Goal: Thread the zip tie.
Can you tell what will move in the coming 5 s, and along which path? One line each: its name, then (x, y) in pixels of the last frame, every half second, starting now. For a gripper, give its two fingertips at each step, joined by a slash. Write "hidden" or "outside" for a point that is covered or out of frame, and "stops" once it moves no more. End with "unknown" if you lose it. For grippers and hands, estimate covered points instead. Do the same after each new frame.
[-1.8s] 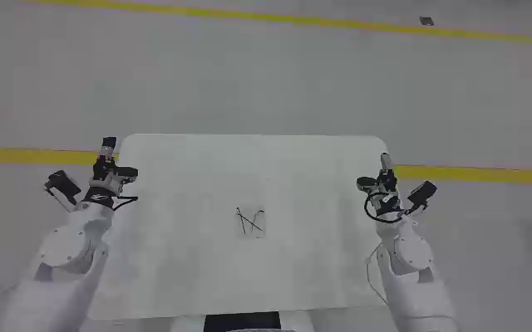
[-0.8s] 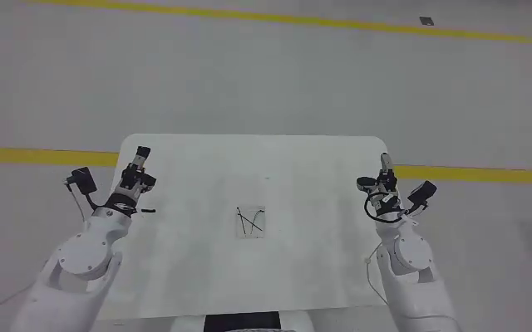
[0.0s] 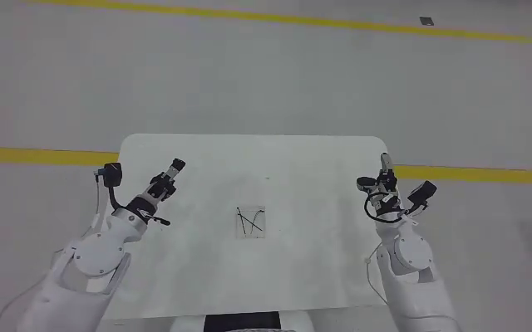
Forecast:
left gripper: (180, 161)/(174, 189) (180, 161)/(174, 189) (204, 173)/(193, 194) (226, 184)/(210, 198) (237, 190)/(222, 201) (253, 201)/(241, 208) (262, 208)/(251, 214) (265, 213)/(254, 219) (269, 222)/(259, 226) (270, 226)/(260, 229) (270, 227)/(260, 231)

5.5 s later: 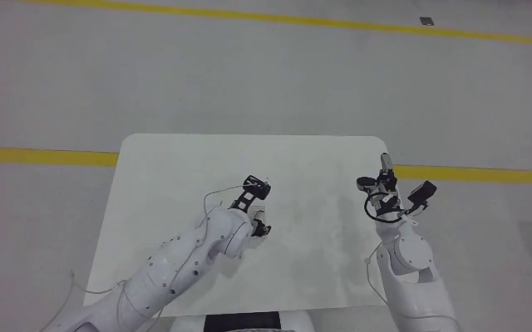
left gripper: (269, 228)/(260, 232) (269, 224)/(260, 230) (262, 218)/(260, 227) stops

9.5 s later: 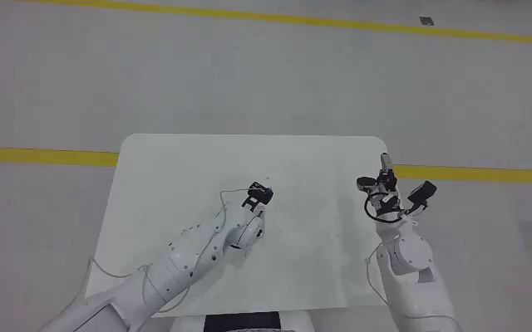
black zip tie: hidden hidden hidden hidden hidden hidden hidden (240, 218) (238, 217) (216, 204) (217, 208)
left gripper: (254, 224)/(259, 233) (254, 225)/(258, 234) (251, 227)/(255, 236) (250, 230)/(254, 237) (252, 233)/(254, 237) (253, 232)/(255, 236) (252, 229)/(253, 233) (241, 218)/(242, 227) (238, 216)/(238, 223) (215, 203)/(214, 206) (216, 207)/(214, 210)

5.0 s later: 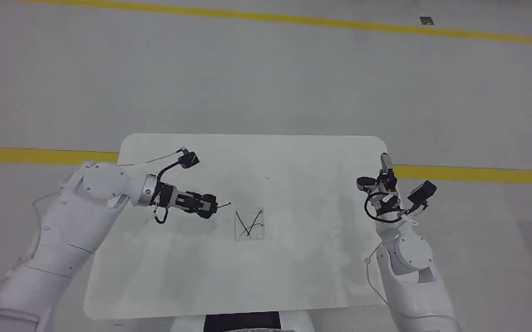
black zip tie: (217, 208) (218, 193) (214, 183) (214, 183) (214, 183) (214, 183) (214, 183) (214, 183) (214, 183) (214, 185) (214, 191)
left gripper: (216, 207)/(214, 210) (216, 192)/(214, 194) (211, 183)/(210, 187) (211, 183)/(210, 187) (211, 183)/(210, 187) (211, 183)/(210, 187) (211, 183)/(210, 187) (211, 183)/(210, 187) (211, 183)/(210, 187) (211, 185)/(210, 189) (212, 191)/(210, 195)
right gripper: (385, 154)/(359, 183) (385, 154)/(359, 183) (385, 154)/(359, 183) (357, 153)/(340, 180) (326, 154)/(320, 180) (288, 169)/(294, 189) (260, 175)/(272, 190) (239, 179)/(254, 191) (234, 175)/(241, 193) (232, 172)/(233, 195) (232, 172)/(232, 196)

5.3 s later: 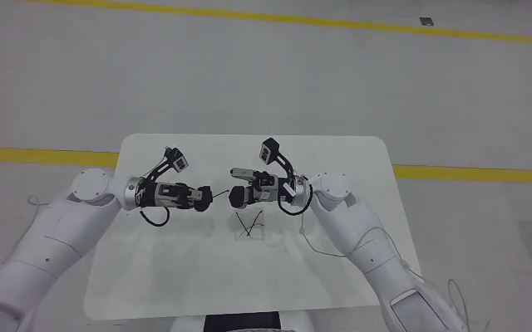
black zip tie: (214, 196) (214, 196) (214, 196) (214, 196) (214, 196) (214, 196) (219, 193) (220, 186) (222, 179) (218, 178) (217, 179)
left gripper: (212, 196)/(210, 199) (212, 196)/(210, 199) (212, 196)/(210, 199) (212, 196)/(210, 199) (212, 196)/(210, 199) (212, 196)/(210, 199) (212, 193)/(212, 202) (212, 186)/(214, 199) (212, 178)/(216, 197) (213, 170)/(220, 192) (216, 171)/(223, 193)
right gripper: (231, 172)/(231, 197) (234, 173)/(232, 199) (232, 177)/(230, 196) (229, 182)/(229, 193) (228, 188)/(228, 192) (226, 189)/(227, 193) (231, 183)/(232, 186) (234, 177)/(234, 181) (236, 172)/(236, 176) (230, 173)/(230, 177) (230, 173)/(230, 178)

